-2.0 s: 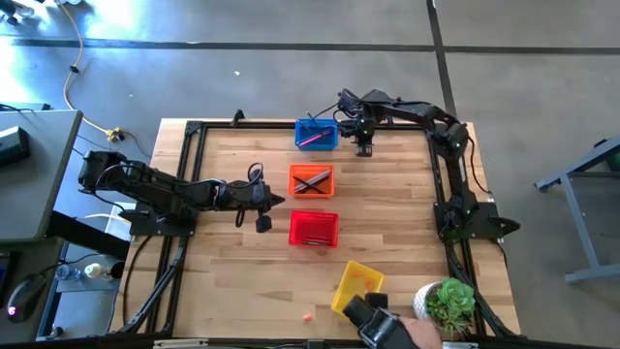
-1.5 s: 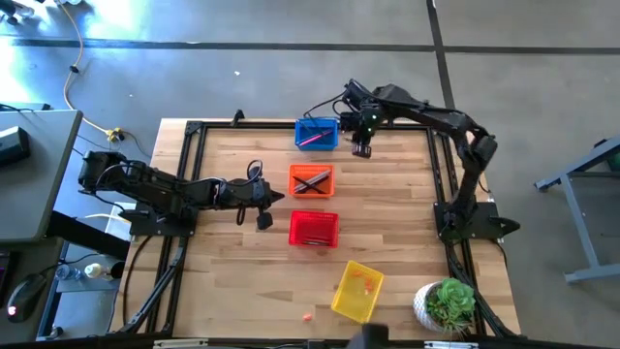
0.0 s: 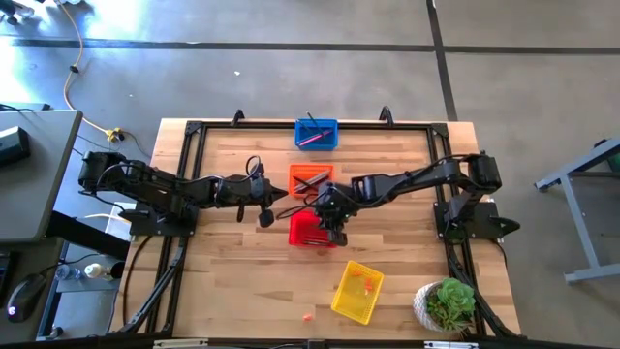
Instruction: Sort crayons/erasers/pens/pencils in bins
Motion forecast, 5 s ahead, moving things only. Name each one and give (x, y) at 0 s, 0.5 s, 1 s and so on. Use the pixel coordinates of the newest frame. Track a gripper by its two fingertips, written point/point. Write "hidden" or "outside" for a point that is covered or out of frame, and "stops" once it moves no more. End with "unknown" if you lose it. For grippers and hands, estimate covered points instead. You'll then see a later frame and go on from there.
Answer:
small pink eraser: (307, 317) (307, 317) (307, 317) (307, 317) (307, 317) (307, 317) (312, 312) (326, 300) (346, 301) hidden hidden
robot's left gripper: (288, 193)/(288, 193) (289, 202)/(289, 202) (290, 238)/(290, 238) (297, 292)/(297, 292) (303, 316)/(302, 323) (307, 314)/(307, 323) (305, 310)/(305, 310) (329, 297)/(329, 297) (345, 300)/(345, 300) (348, 296)/(348, 300) (332, 296)/(331, 300)
robot's right gripper: (320, 229)/(320, 226) (322, 223)/(321, 218) (336, 215)/(336, 214) (350, 221)/(350, 221) (353, 230)/(353, 230) (353, 232)/(353, 232) (353, 232)/(353, 232) (353, 233)/(353, 233) (354, 233)/(354, 233) (355, 233)/(355, 233) (357, 239)/(357, 239)

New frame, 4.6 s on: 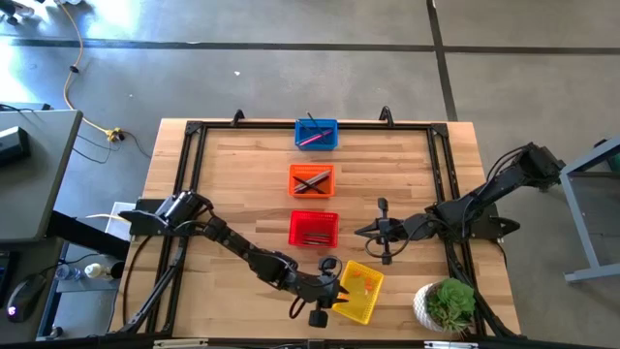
robot's left gripper: (349, 295)/(348, 301) (327, 300)/(327, 302) (336, 305)/(336, 305) (318, 295)/(318, 295) (299, 299)/(299, 299) (296, 299)/(296, 299) (296, 299)/(296, 299) (300, 296)/(300, 296) (300, 292)/(300, 292) (325, 293)/(325, 293) (329, 292)/(329, 292)
robot's right gripper: (355, 233)/(355, 233) (358, 241)/(358, 241) (360, 244)/(360, 244) (357, 261)/(357, 261) (340, 275)/(340, 275) (348, 270)/(348, 270) (358, 272)/(358, 272) (367, 282)/(366, 279) (360, 285)/(355, 277) (354, 279)/(353, 279) (368, 284)/(368, 284)

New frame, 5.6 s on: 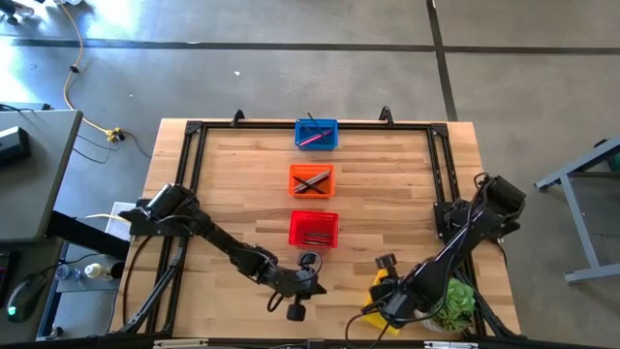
yellow plastic basket: (387, 302) (384, 298) (377, 285) stops
small pink eraser: hidden hidden hidden (300, 288) hidden (325, 303) (333, 291) (335, 291) (342, 285) hidden hidden
robot's left gripper: (326, 293)/(326, 293) (316, 292)/(316, 292) (302, 292)/(302, 296) (300, 288)/(299, 298) (301, 287)/(301, 288) (322, 303)/(322, 303) (334, 293)/(334, 293) (334, 292)/(334, 292) (334, 283)/(332, 288) (314, 250)/(313, 259) (293, 236)/(293, 239)
robot's right gripper: (381, 289)/(381, 289) (372, 276)/(372, 276) (361, 265)/(361, 265) (362, 281)/(362, 281) (361, 288)/(361, 288) (340, 296)/(337, 288) (339, 292)/(336, 284) (335, 290)/(335, 289) (340, 284)/(340, 284) (370, 275)/(370, 275) (371, 267)/(370, 264)

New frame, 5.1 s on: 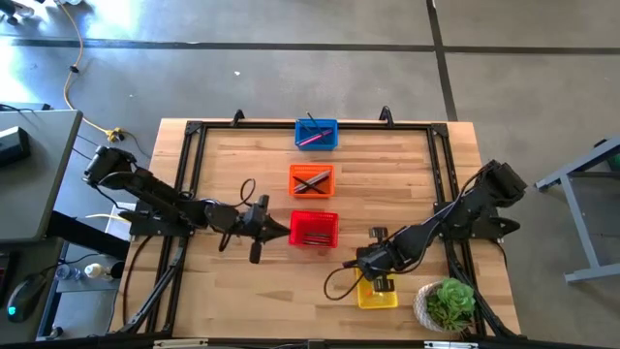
robot's left gripper: (292, 233)/(291, 234) (278, 215)/(278, 215) (263, 198)/(263, 198) (257, 186)/(257, 186) (253, 182)/(253, 182) (249, 186)/(249, 186) (246, 185)/(246, 185) (242, 176)/(242, 176) (240, 169)/(240, 169) stops
robot's right gripper: (371, 267)/(370, 262) (362, 252)/(362, 251) (356, 208)/(356, 208) (374, 180)/(374, 180) (388, 178)/(388, 178) stops

